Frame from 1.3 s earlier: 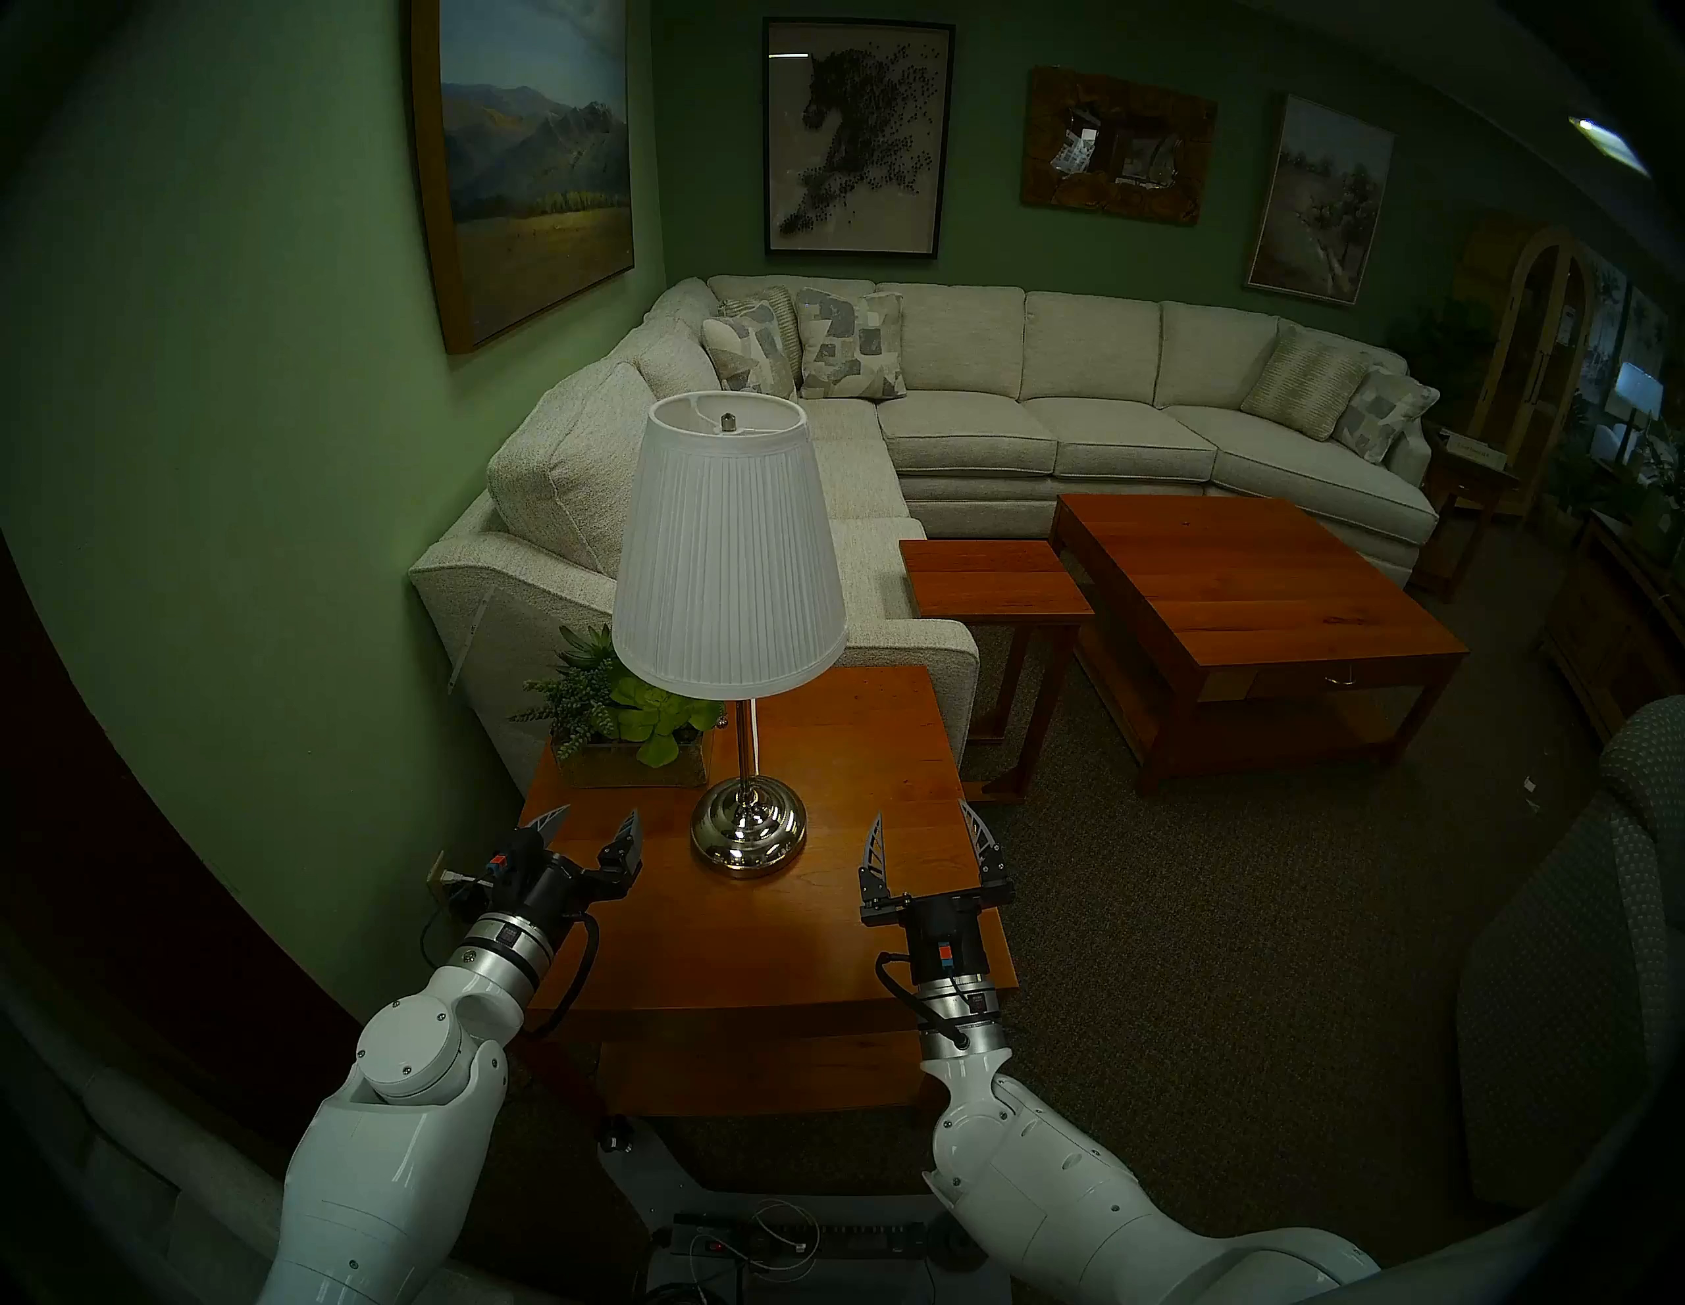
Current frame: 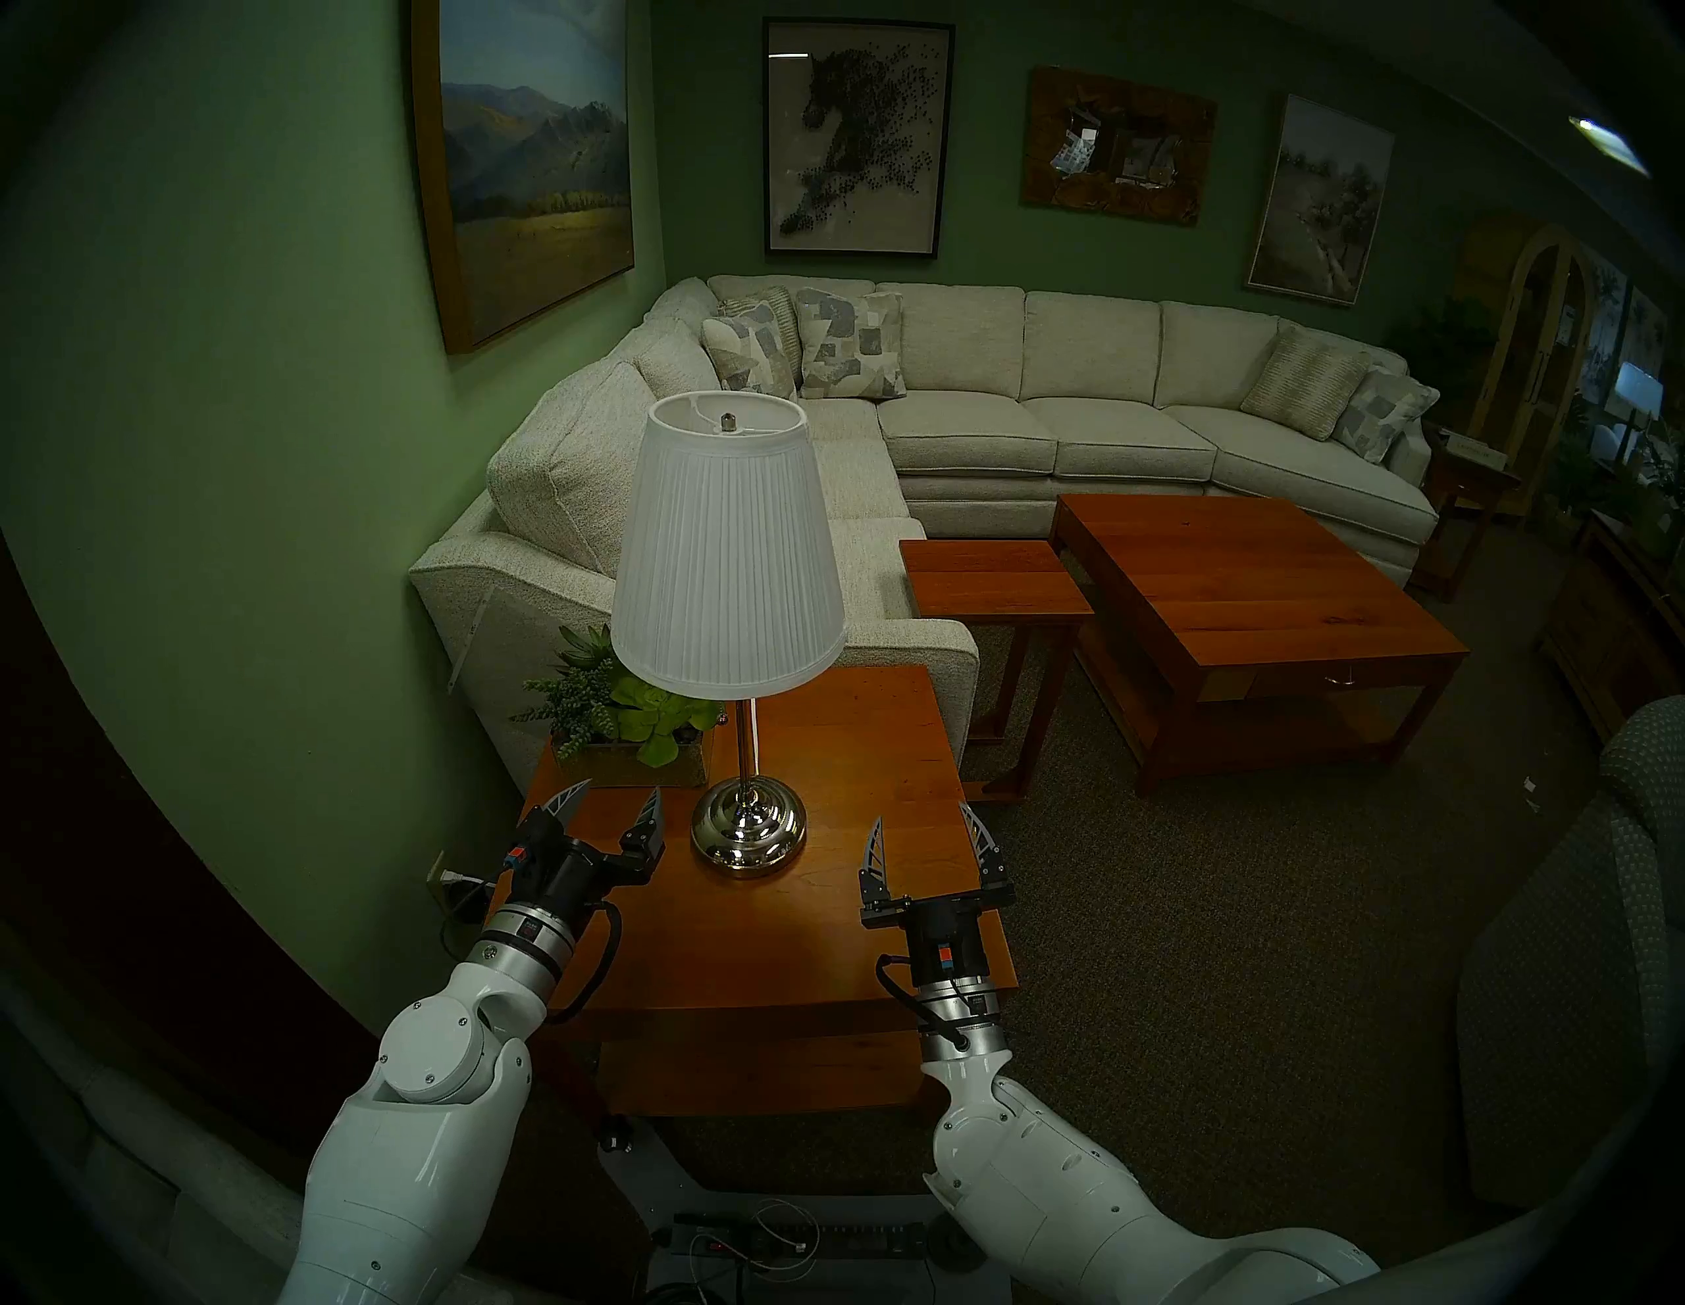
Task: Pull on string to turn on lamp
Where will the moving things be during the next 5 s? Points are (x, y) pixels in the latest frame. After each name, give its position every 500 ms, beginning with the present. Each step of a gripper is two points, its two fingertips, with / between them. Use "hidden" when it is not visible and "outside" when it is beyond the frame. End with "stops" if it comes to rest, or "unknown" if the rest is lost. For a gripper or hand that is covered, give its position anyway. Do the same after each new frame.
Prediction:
robot's left gripper: (572, 806)/(639, 814) (590, 747)/(661, 755) (609, 747)/(681, 757) (634, 750)/(704, 761) (637, 737)/(705, 747) (641, 727)/(708, 736) (647, 718)/(711, 726) (651, 713)/(715, 722) (643, 710)/(706, 720) (647, 704)/(709, 714) (677, 705)/(696, 709)

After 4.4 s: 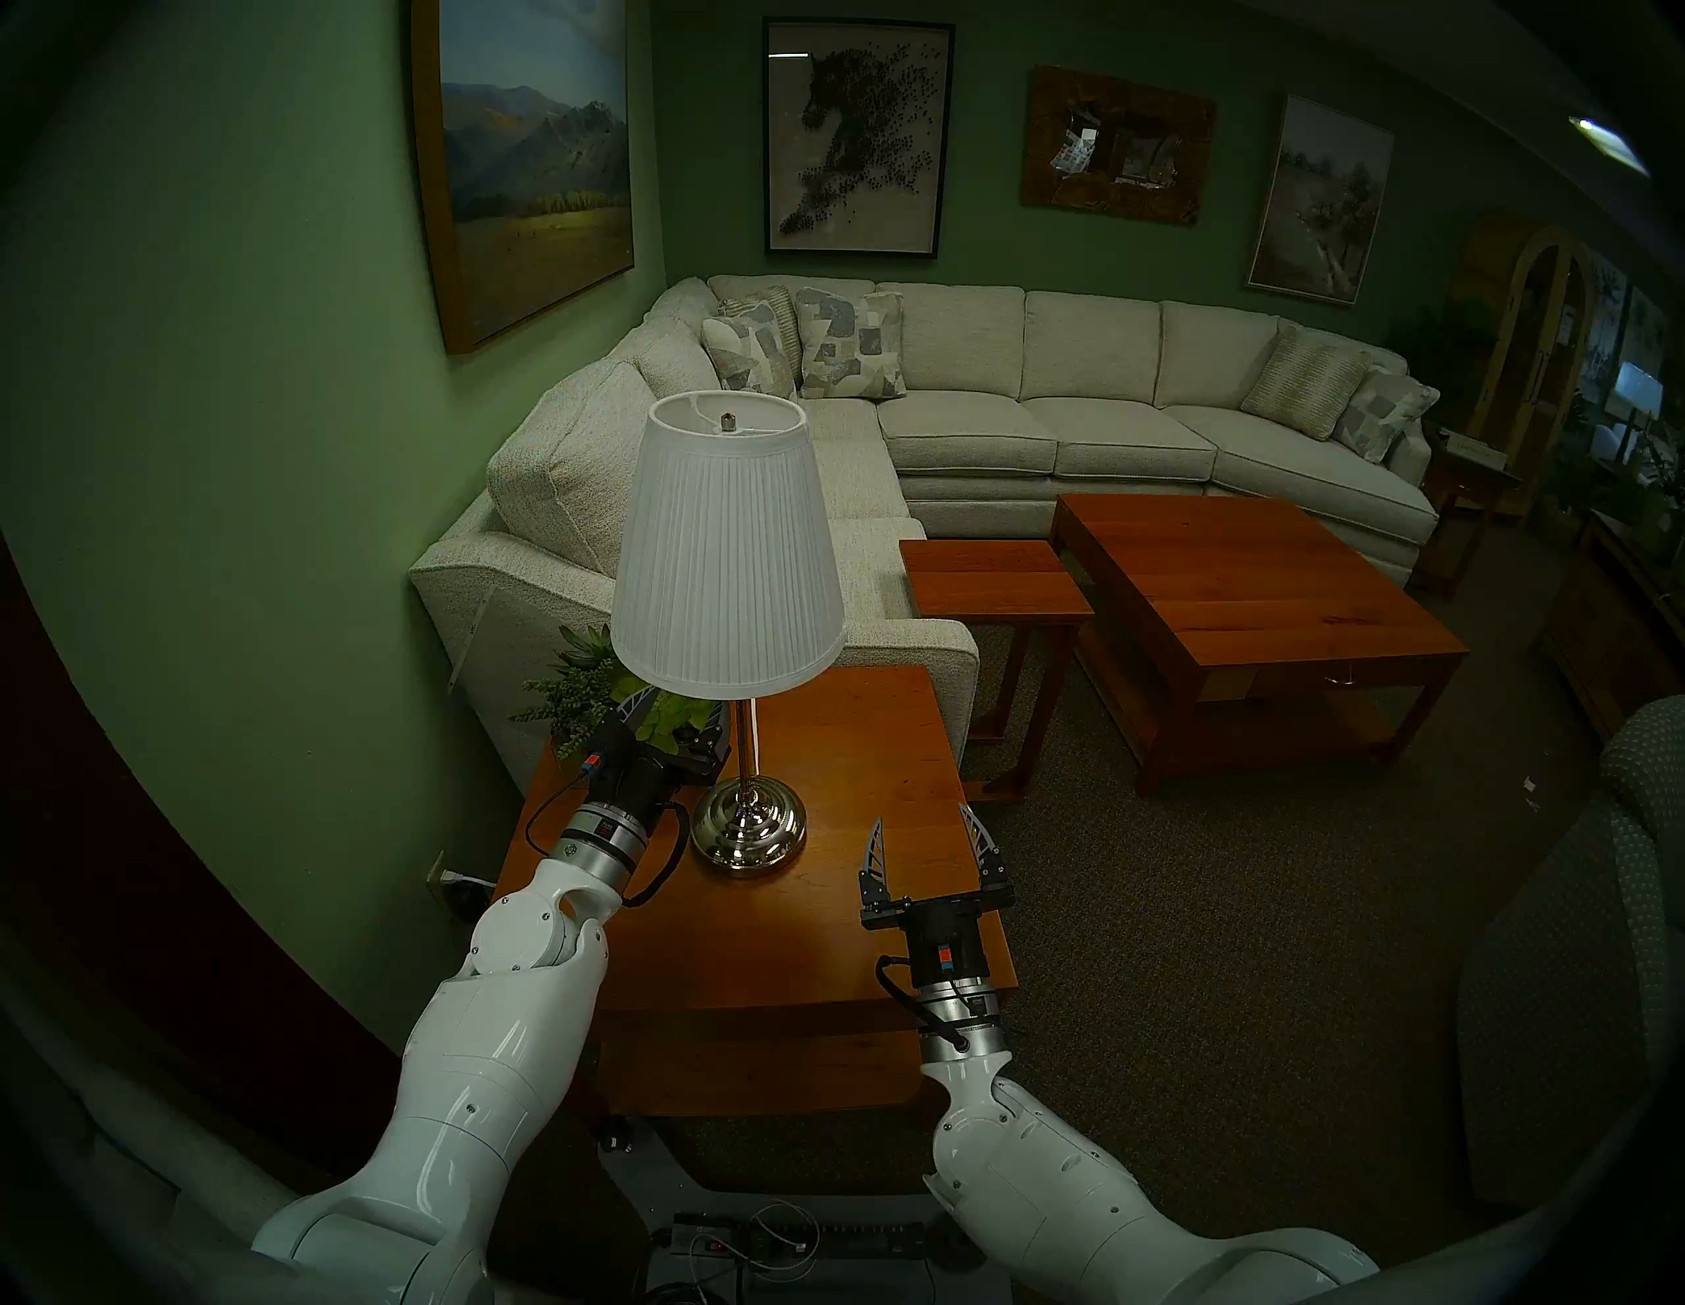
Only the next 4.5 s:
robot's left gripper: (643, 707)/(706, 718) (676, 705)/(695, 709) (689, 707)/(692, 708) (685, 733)/(688, 734) (691, 754)/(693, 755) (682, 744)/(684, 745) (682, 743)/(685, 744) (682, 746)/(691, 750) (653, 745)/(674, 754) (569, 747)/(591, 755)

